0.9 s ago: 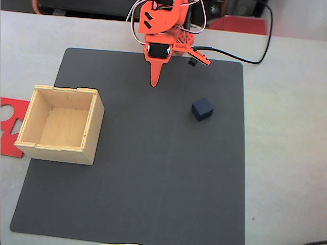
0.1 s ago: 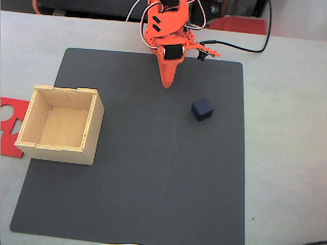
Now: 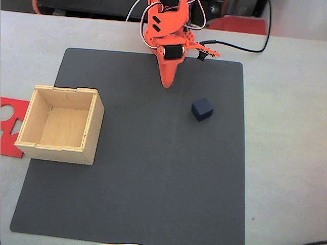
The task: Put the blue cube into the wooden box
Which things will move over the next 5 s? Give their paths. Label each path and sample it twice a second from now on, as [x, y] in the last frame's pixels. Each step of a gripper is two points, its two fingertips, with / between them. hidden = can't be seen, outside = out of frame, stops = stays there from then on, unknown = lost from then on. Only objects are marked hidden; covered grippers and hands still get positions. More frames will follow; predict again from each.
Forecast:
dark blue cube: [202, 109] [202, 109] [202, 109] [201, 107] [199, 105] [172, 97] [108, 82] [43, 67] [78, 105] [75, 100] [37, 92]
gripper: [166, 88]/[166, 88] [166, 88]/[166, 88] [175, 93]/[189, 105] [190, 96]/[205, 114] [189, 100]/[202, 118] [190, 104]/[195, 112] [125, 101]/[123, 110] [39, 69]/[29, 71] [70, 108]/[65, 112] [75, 102]/[68, 109] [40, 94]/[29, 100]

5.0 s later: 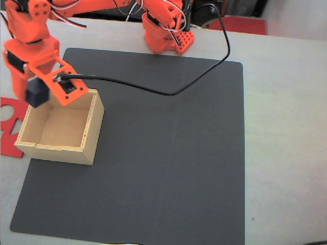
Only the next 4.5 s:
dark blue cube: [37, 92] [40, 113] [60, 130] [74, 134] stops
gripper: [40, 94]/[29, 100] [41, 112]/[31, 118] [58, 127]/[50, 135] [72, 131]/[65, 141] [74, 130]/[65, 143] [64, 123]/[63, 124] [45, 87]/[45, 87] outside outside [158, 53]/[158, 53]

